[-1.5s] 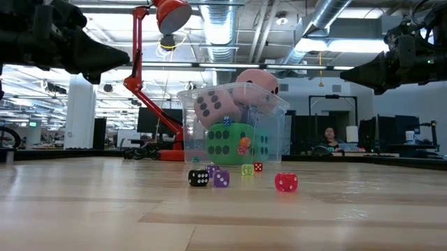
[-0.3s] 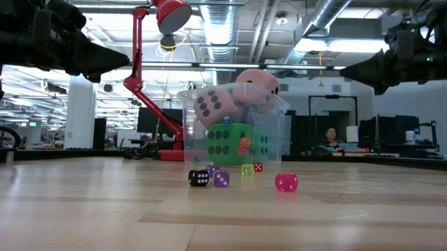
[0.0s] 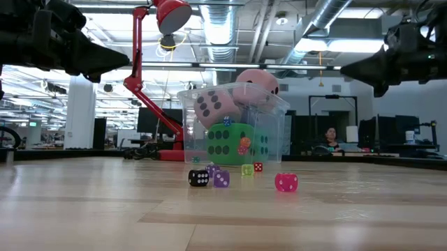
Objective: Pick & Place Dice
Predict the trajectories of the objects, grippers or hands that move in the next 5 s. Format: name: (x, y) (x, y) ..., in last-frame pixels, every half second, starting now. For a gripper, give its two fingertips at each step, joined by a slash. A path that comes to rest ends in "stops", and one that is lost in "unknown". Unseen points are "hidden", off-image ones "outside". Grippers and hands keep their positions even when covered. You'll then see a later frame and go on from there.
right gripper: (340, 70)/(342, 72) (336, 75)/(337, 77) (331, 80)/(332, 83) (325, 90)/(327, 92) (318, 106)/(320, 108) (309, 114)/(311, 116) (291, 120)/(293, 121) (272, 135)/(274, 135) (265, 147)/(267, 146) (260, 156)/(260, 154) (254, 166)/(252, 161)

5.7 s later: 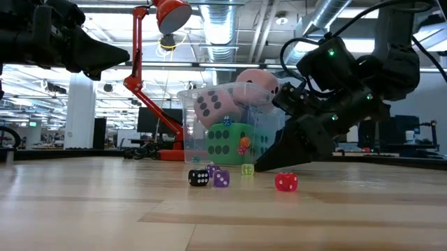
right gripper: (256, 169)/(254, 165) (256, 169)/(254, 166) (256, 169)/(254, 166) (256, 168)/(254, 166) (257, 140)/(256, 138) (265, 105)/(264, 103) (282, 85)/(280, 83) (289, 80)/(287, 78) (282, 98)/(279, 95) stops

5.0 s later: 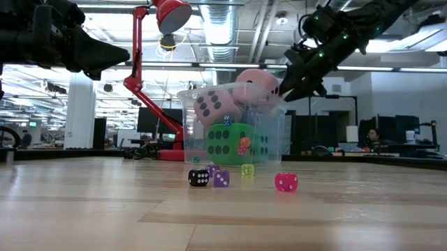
right gripper: (285, 100)/(278, 93) (285, 100)/(277, 92) (282, 98)/(276, 89) (277, 94)/(273, 83) (276, 94)/(271, 83) (276, 96)/(271, 84) (276, 96)/(271, 84) (275, 95)/(271, 85) stops

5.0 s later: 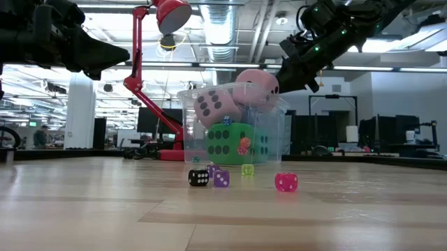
left gripper: (130, 55)/(129, 57) (127, 32)/(127, 35) (127, 16)/(126, 19) (128, 18)/(128, 21) stops
right gripper: (273, 93)/(270, 88) (268, 85)/(265, 80) (262, 74)/(258, 67) (258, 70)/(254, 61) (257, 80)/(253, 72) (257, 79)/(253, 71) (259, 72)/(254, 65) (268, 72)/(264, 67) (278, 81)/(276, 79) (281, 95)/(278, 93) (291, 98)/(289, 96)

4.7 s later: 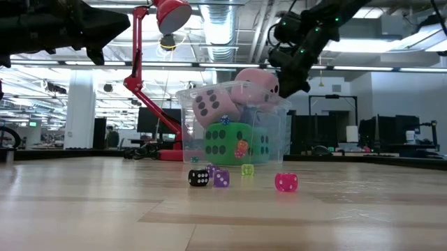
clear plastic bin of dice: (233, 124) (242, 124) (248, 124) (248, 124) (248, 124) (252, 124) (256, 124) (271, 124) (291, 123) (301, 123) (312, 123)
right gripper: (283, 98)/(280, 96) (297, 98)/(294, 96) (294, 82)/(292, 81) (270, 70)/(268, 68) (262, 91)/(260, 90) (279, 89)/(276, 89) (287, 92)/(284, 91) (306, 96)/(303, 95) (328, 97)/(325, 96) (337, 98)/(335, 98) (347, 105)/(344, 103)

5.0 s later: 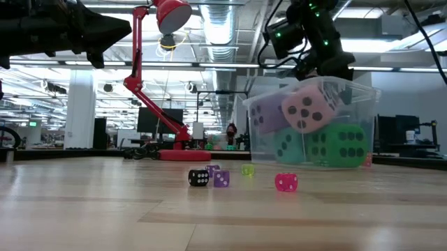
clear plastic bin of dice: (312, 123) (312, 123) (312, 123) (313, 123) (312, 123) (310, 123) (306, 125) (297, 127) (293, 128) stops
right gripper: (347, 105)/(344, 103) (334, 80)/(332, 78) (325, 61)/(323, 59) (357, 78)/(355, 76) (371, 83)/(369, 81) (370, 90)/(367, 88) (366, 108)/(363, 107) (353, 111)/(350, 108) (344, 92)/(341, 90) (345, 58)/(344, 56) (349, 47)/(348, 45)

